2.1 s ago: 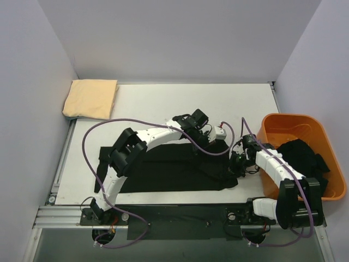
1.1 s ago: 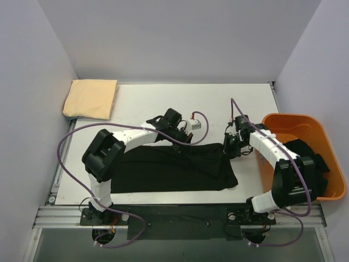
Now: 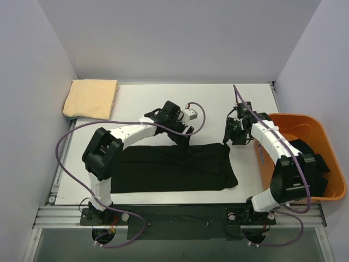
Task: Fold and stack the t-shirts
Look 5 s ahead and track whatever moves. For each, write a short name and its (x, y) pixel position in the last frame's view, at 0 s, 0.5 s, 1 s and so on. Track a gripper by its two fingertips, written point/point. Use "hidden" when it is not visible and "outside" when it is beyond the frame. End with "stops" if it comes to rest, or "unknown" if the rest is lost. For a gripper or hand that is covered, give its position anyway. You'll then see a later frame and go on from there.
black printed t-shirt: (169, 168) (165, 165) (163, 162) (168, 159) (168, 159) (179, 145) (187, 137) stops
robot's left gripper: (180, 137)/(188, 145) (142, 147)/(144, 150) (136, 158)/(138, 161) (135, 146)/(138, 149) (122, 170)/(123, 171) (148, 174)/(148, 176) (161, 174)/(162, 177) (150, 176)/(146, 185) (157, 178)/(151, 191) (159, 180)/(155, 185) (161, 182)/(158, 186)
robot's right gripper: (223, 142)/(231, 144) (216, 168)/(218, 168) (213, 133)/(215, 133) (210, 110)/(212, 111) (214, 141)/(215, 142) (209, 107)/(210, 108) (207, 94)/(210, 97) (192, 139)/(201, 140) (166, 163)/(167, 163) (169, 170)/(171, 169) (183, 169)/(185, 169)

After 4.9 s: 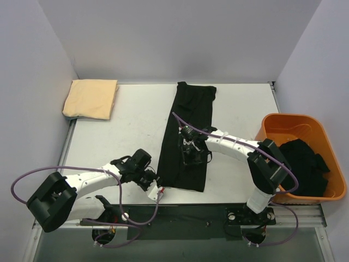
black printed t-shirt: (188, 137) (188, 138) (188, 142) (189, 147) (189, 148) (189, 148) (190, 148) (191, 137) (191, 127) stops
robot's left gripper: (161, 182)/(158, 187) (161, 186)/(161, 186) (162, 196)/(162, 196) (162, 197)/(162, 197) (163, 196)/(163, 196) (165, 199)/(165, 199) (167, 198)/(167, 198) (177, 157)/(177, 157) (177, 127)/(177, 127) (173, 127)/(173, 127) (171, 123)/(172, 125)
robot's right gripper: (183, 170)/(185, 170) (169, 175)/(171, 175) (184, 183)/(185, 183) (181, 151)/(183, 151) (190, 145)/(197, 146) (210, 197)/(221, 201) (208, 199)/(209, 200) (209, 155)/(210, 156) (210, 129)/(212, 130) (209, 127)/(211, 128) (211, 123)/(216, 127)

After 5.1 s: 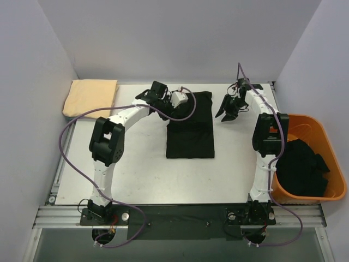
black printed t-shirt: (191, 126) (191, 126) (191, 126) (191, 126) (191, 126) (191, 126) (191, 126) (191, 126) (191, 126) (191, 131) (191, 144)
robot's left gripper: (170, 114)/(172, 118) (175, 132)/(175, 132) (174, 128)/(174, 129) (177, 110)/(177, 111) (185, 110)/(186, 110) (182, 116)/(182, 117) (184, 104)/(185, 105) (172, 131)/(173, 140) (170, 148)/(168, 162) (174, 154)/(174, 154) (165, 170)/(165, 170)
robot's right gripper: (216, 117)/(221, 121) (205, 130)/(206, 130) (205, 124)/(206, 125) (206, 119)/(208, 120) (187, 109)/(188, 110) (188, 116)/(189, 117) (195, 103)/(196, 104) (210, 142)/(220, 146) (211, 153)/(219, 158) (209, 157)/(211, 158) (208, 175)/(210, 176)

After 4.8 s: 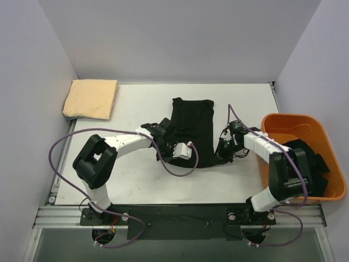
black printed t-shirt: (192, 134) (189, 164) (188, 160) (189, 154) (189, 149) stops
robot's left gripper: (169, 161)/(169, 161) (160, 175)/(160, 175) (167, 145)/(167, 145) (170, 135)/(170, 135) (162, 121)/(166, 125) (174, 129)/(176, 131) (167, 126)/(169, 128) (172, 125)/(174, 126) (170, 162)/(171, 163) (158, 143)/(165, 145) (163, 152)/(174, 149)
robot's right gripper: (210, 164)/(211, 165) (208, 188)/(210, 189) (214, 151)/(216, 151) (212, 138)/(213, 139) (214, 121)/(219, 124) (204, 135)/(205, 135) (205, 133)/(207, 133) (206, 133)/(208, 134) (208, 166)/(210, 167) (208, 152)/(215, 154) (208, 152)/(216, 156)

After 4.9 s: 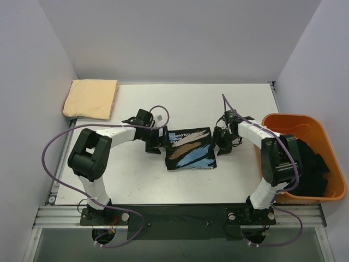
black printed t-shirt: (190, 148) (191, 148) (174, 139) (144, 112) (116, 101) (99, 93) (88, 91) stops
robot's left gripper: (161, 153)/(173, 150) (175, 152)/(176, 152) (162, 139)/(162, 139) (132, 98)/(132, 98) (103, 92)/(103, 92) (90, 72)/(90, 72) (74, 81)/(74, 81) (59, 77)/(67, 81) (85, 88)/(99, 93) (101, 142)/(117, 146) (99, 145)/(116, 146)
robot's right gripper: (209, 151)/(217, 154) (206, 151)/(214, 155) (217, 142)/(226, 147) (224, 140)/(234, 144) (226, 143)/(236, 147) (226, 146)/(237, 150) (227, 147)/(238, 151) (227, 148)/(238, 152) (228, 144)/(239, 147) (227, 148)/(239, 150) (227, 151)/(238, 153)

